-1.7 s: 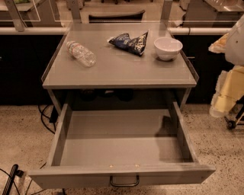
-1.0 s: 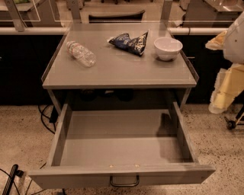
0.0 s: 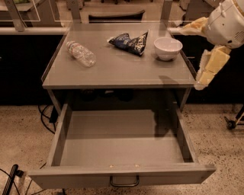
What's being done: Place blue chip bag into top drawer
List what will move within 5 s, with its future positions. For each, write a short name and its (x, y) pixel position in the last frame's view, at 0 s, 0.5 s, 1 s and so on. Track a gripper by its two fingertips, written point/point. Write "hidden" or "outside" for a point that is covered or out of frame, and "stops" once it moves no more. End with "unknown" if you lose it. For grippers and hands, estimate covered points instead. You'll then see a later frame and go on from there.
robot gripper with yellow fingers: (199, 88)/(180, 31) (192, 84)/(172, 30) (184, 77)/(172, 23) (167, 61)/(165, 12) (153, 52)/(157, 9) (141, 48)/(149, 10) (129, 44)/(140, 11) (126, 42)/(140, 15) (125, 45)/(140, 18) (126, 49)/(139, 21) (127, 53)/(138, 23)

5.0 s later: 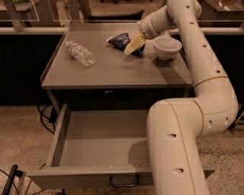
robot gripper with yellow fingers: (127, 53)/(138, 23) (125, 56)/(136, 25) (126, 59)/(136, 29) (126, 61)/(136, 30) (127, 58)/(134, 35) (128, 53)/(132, 41) (129, 51)/(131, 43) (129, 50)/(131, 43) (128, 51)/(131, 43) (127, 54)/(132, 40) (126, 60)/(133, 38)

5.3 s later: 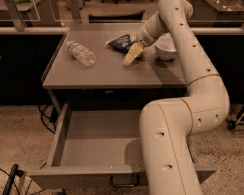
blue chip bag: (128, 46) (128, 46) (128, 46) (126, 49) (125, 52) (125, 53) (125, 53) (135, 49) (156, 43) (168, 43) (171, 44)
white bowl: (168, 48) (168, 48) (168, 48) (168, 48) (168, 48) (168, 48) (168, 48) (168, 48) (177, 48) stops
robot gripper with yellow fingers: (126, 63)/(133, 37) (125, 65)/(132, 38) (124, 67)/(132, 39) (122, 65)/(128, 44) (122, 63)/(126, 49) (122, 62)/(125, 52) (122, 62)/(125, 53) (131, 56)/(134, 47) (152, 49)/(154, 40) (164, 49)/(167, 39) (168, 50)/(170, 40)

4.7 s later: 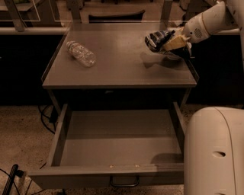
blue chip bag: (168, 43) (173, 45) (185, 49) (194, 58) (193, 64) (174, 84) (159, 98) (149, 108) (146, 116) (142, 120) (138, 123)
robot gripper with yellow fingers: (164, 49)/(167, 39) (169, 50)/(172, 40) (183, 55)/(186, 43) (192, 65)/(196, 52) (190, 70)/(194, 58) (172, 91)/(175, 79) (158, 105)/(161, 94) (148, 114)/(151, 103) (142, 120)/(145, 110) (138, 123)/(141, 114) (134, 126)/(137, 118)

